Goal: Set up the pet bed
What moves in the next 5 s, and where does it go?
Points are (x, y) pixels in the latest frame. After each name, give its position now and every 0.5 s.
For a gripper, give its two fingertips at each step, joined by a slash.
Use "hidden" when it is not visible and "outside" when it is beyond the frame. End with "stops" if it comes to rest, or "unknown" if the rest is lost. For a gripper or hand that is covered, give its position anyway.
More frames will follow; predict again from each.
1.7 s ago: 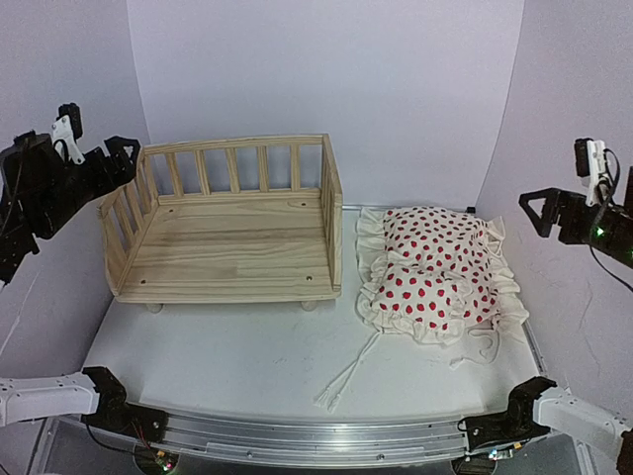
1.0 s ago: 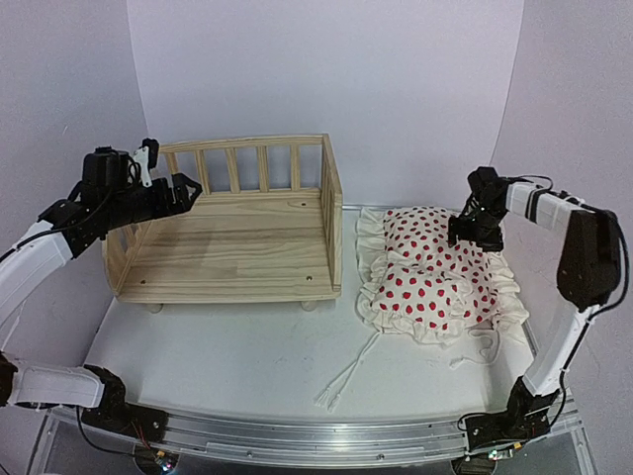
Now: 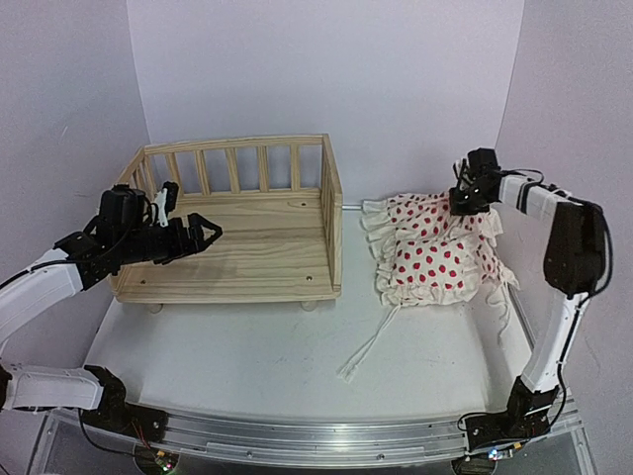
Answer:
wooden pet bed frame: (228, 226) (228, 226) (228, 226) (228, 226) (234, 227) (260, 238) (276, 245) stops
large strawberry-print mattress with ties: (436, 244) (433, 194) (454, 172) (483, 170) (483, 166) (475, 154) (400, 164) (283, 196) (269, 249) (277, 276) (277, 290)
small strawberry-print pillow: (429, 267) (410, 273) stops
robot's left gripper: (192, 242)/(220, 231) (194, 243)/(221, 230) (285, 209)/(306, 196) (326, 186)/(355, 177) (345, 202)/(373, 194) (388, 213)/(417, 209) (332, 224)/(369, 242) (172, 194)/(200, 194) (136, 229)/(164, 221) (179, 238)/(222, 234) (209, 181)/(247, 174)
robot's right gripper: (457, 207)/(458, 206) (459, 127)/(460, 127) (484, 112)/(485, 113) (519, 96)/(520, 96) (530, 91)/(531, 92) (524, 72)/(525, 73) (480, 40)/(480, 40) (318, 92)/(318, 91) (278, 192)/(278, 191) (275, 220)/(284, 198) (310, 177)/(342, 168)

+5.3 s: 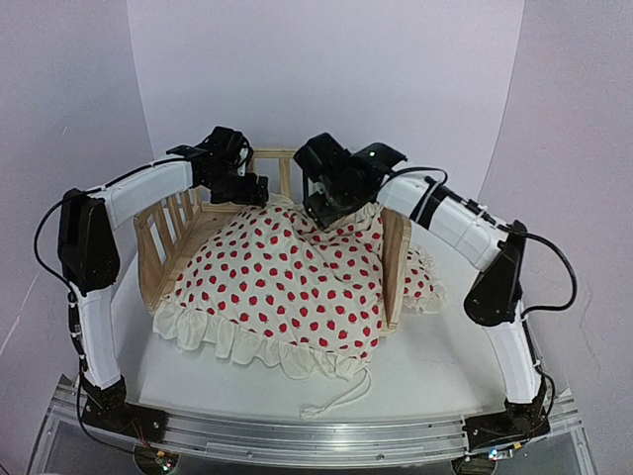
wooden pet bed frame: (276, 245) (276, 245) (276, 245) (276, 245) (276, 245) (276, 245) (276, 245) (276, 245) (274, 245) (261, 243) (260, 242)
large strawberry-print mattress with ties: (277, 290) (273, 285) (267, 277) (261, 269) (262, 273) (263, 276) (263, 276) (263, 276) (261, 273) (250, 265) (249, 266)
robot's left gripper: (235, 198)/(268, 199) (250, 217)/(273, 218) (246, 203)/(247, 203) (209, 176)/(210, 176) (217, 185)/(218, 185) (189, 174)/(226, 173) (278, 202)/(312, 201) (337, 291)/(372, 302) (342, 288)/(356, 292) (326, 275)/(332, 277) (291, 262)/(323, 275)
robot's right gripper: (321, 214)/(351, 194) (337, 238)/(358, 218) (341, 236)/(341, 236) (321, 178)/(321, 178) (324, 178)/(324, 178) (334, 195)/(361, 168) (415, 203)/(455, 188) (429, 277)/(456, 271) (388, 286)/(400, 279) (366, 286)/(381, 280) (390, 289)/(409, 280)

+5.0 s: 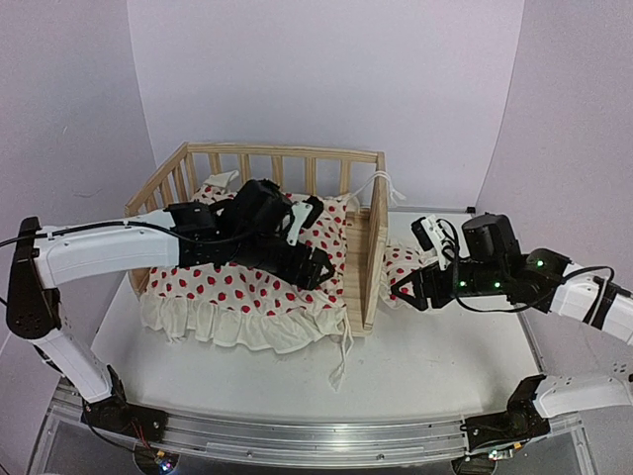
robot's left gripper: (302, 263)/(333, 276) (342, 344)/(359, 356) (333, 364)/(344, 369) (328, 372)/(342, 378) (346, 378)/(360, 384) (339, 375)/(355, 384) (341, 375)/(355, 382) (345, 377)/(345, 377) (340, 326)/(340, 326) (339, 322)/(356, 328) (348, 361)/(360, 368)
robot's right gripper: (393, 290)/(412, 280) (399, 292)/(419, 282) (410, 291)/(429, 282) (413, 299)/(431, 290) (414, 299)/(433, 290) (418, 299)/(436, 290) (418, 303)/(437, 294) (420, 305)/(438, 296) (412, 306)/(433, 297) (410, 291)/(428, 289) (414, 292)/(431, 290)

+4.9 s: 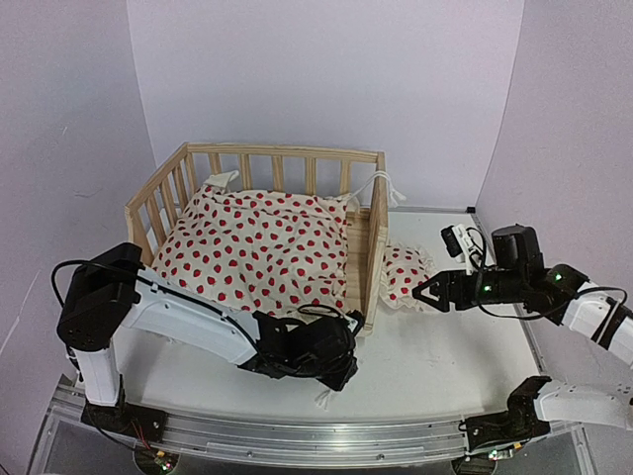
robot's left gripper: (342, 365)/(354, 372) (349, 348)/(359, 352) (354, 340)/(362, 343) (360, 340)/(365, 342) (352, 319)/(352, 319) (336, 269)/(337, 269) (357, 257)/(357, 257) (358, 252)/(358, 252) (371, 262)/(371, 262) stops
robot's right gripper: (414, 292)/(431, 290) (418, 290)/(434, 288) (420, 291)/(435, 289) (421, 292)/(437, 290) (412, 292)/(422, 290) (390, 278)/(396, 277) (379, 258)/(381, 257) (372, 260)/(375, 253) (373, 263)/(375, 255) (380, 282)/(387, 277) (374, 277)/(375, 276)

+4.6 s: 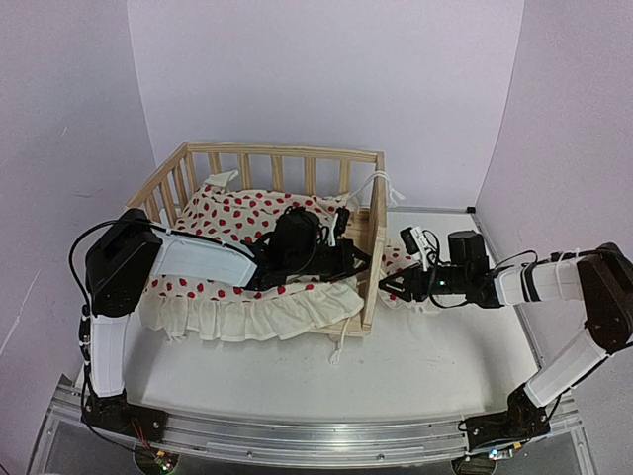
wooden pet bed frame: (260, 242) (260, 242) (260, 242) (260, 242) (255, 242) (237, 239) (233, 237) (233, 237) (254, 237) (288, 235) (296, 234)
large strawberry-print mattress with ties: (252, 263) (252, 263) (252, 263) (252, 263) (250, 264) (219, 255) (214, 253) (214, 253) (230, 249) (258, 242) (262, 239)
robot's left gripper: (372, 263)/(373, 263) (372, 266)/(372, 266) (354, 277)/(365, 274) (320, 291)/(334, 289) (274, 302)/(296, 304) (255, 306)/(284, 317) (265, 283)/(299, 292) (271, 295)/(306, 299) (280, 288)/(302, 287) (285, 293)/(298, 297) (228, 319)/(254, 320)
robot's right gripper: (380, 284)/(387, 280) (380, 280)/(380, 280) (405, 304)/(406, 304) (412, 300)/(434, 299) (373, 277)/(388, 277) (312, 295)/(330, 293) (374, 229)/(395, 227) (340, 215)/(350, 210) (336, 205)/(339, 202) (381, 233)/(389, 230) (380, 287)/(407, 276)

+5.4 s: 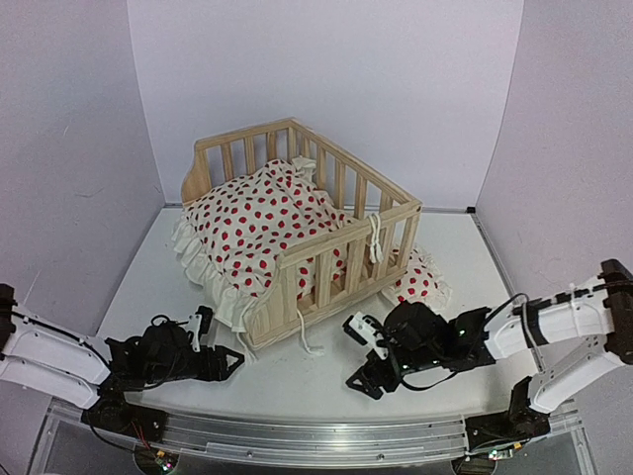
robot's left gripper: (223, 356)/(242, 358) (242, 348)/(253, 352) (252, 349)/(253, 349) (269, 384)/(269, 384) (270, 376)/(271, 376) (270, 379)/(271, 380) (266, 382)/(267, 383) (267, 382)/(267, 382) (271, 381)/(271, 381) stops
robot's right gripper: (349, 382)/(369, 358) (309, 371)/(326, 352) (297, 350)/(304, 343) (286, 354)/(286, 353) (257, 339)/(257, 339) (237, 343)/(237, 343) (236, 358)/(254, 345) (278, 366)/(302, 348) (282, 337)/(301, 333) (283, 329)/(300, 328) (279, 331)/(279, 331)

